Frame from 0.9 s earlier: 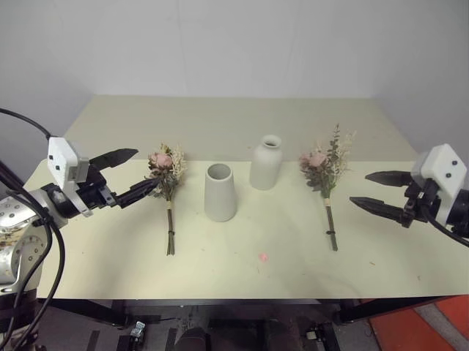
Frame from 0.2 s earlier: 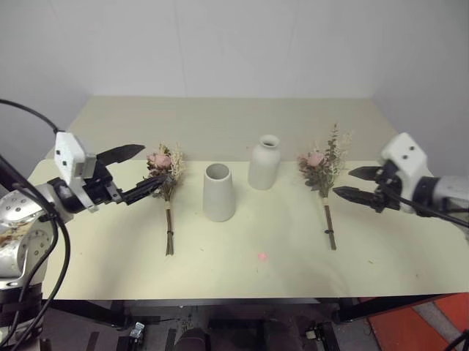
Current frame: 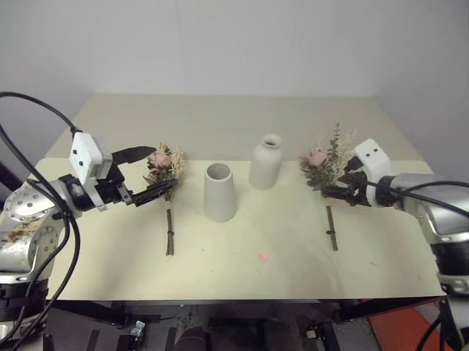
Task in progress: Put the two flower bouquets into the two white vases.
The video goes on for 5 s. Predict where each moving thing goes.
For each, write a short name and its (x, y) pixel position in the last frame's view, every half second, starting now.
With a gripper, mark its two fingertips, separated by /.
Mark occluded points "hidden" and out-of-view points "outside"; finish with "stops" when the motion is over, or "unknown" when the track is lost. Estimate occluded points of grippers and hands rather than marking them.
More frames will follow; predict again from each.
pink rose bouquet with daisies: (325, 178) (326, 179) (321, 179) (315, 178) (315, 178) (311, 178) (339, 42) (316, 29) (299, 35) (283, 42) (279, 72)
pink rose bouquet with cream sprigs: (167, 186) (167, 186) (167, 186) (167, 186) (166, 186) (163, 186) (160, 187) stops
left gripper: (157, 149)/(178, 181) (160, 148)/(181, 181) (164, 151)/(184, 184) (167, 152)/(187, 185) (168, 155)/(187, 188) (167, 160)/(185, 191) (165, 158)/(185, 189) (162, 161)/(182, 192) (159, 162)/(180, 193) (155, 163)/(177, 194) (158, 181)/(175, 202)
right gripper: (336, 178)/(321, 191) (329, 183)/(320, 194) (332, 183)/(322, 194) (334, 175)/(320, 180) (332, 192)/(320, 197) (327, 195)/(322, 199) (338, 87)/(332, 88) (306, 48)/(300, 47) (289, 66)/(283, 65) (273, 84)/(266, 83) (288, 113)/(271, 125)

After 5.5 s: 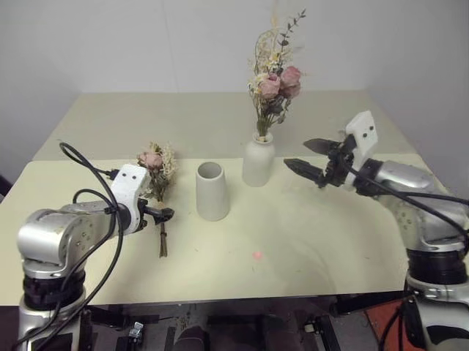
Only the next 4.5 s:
pink rose bouquet with daisies: (273, 90) (280, 90) stops
pink rose bouquet with cream sprigs: (160, 187) (166, 176) (173, 162) (175, 86) (189, 46) (198, 57) (207, 67) (222, 82) (213, 113) (207, 139)
left gripper: (161, 204)/(173, 213) (165, 193)/(175, 200) (166, 178)/(172, 181) (180, 114)/(187, 114) (202, 72)/(210, 72) (208, 89)/(216, 88) (214, 106)/(222, 104) (224, 125)/(234, 124) (204, 138)/(224, 156) (144, 157)/(161, 187)
right gripper: (303, 143)/(284, 161) (306, 155)/(288, 175) (311, 163)/(293, 184) (319, 169)/(298, 188) (327, 173)/(303, 191) (329, 171)/(304, 189) (331, 169)/(306, 186) (332, 168)/(306, 185) (333, 166)/(310, 186) (339, 167)/(317, 189)

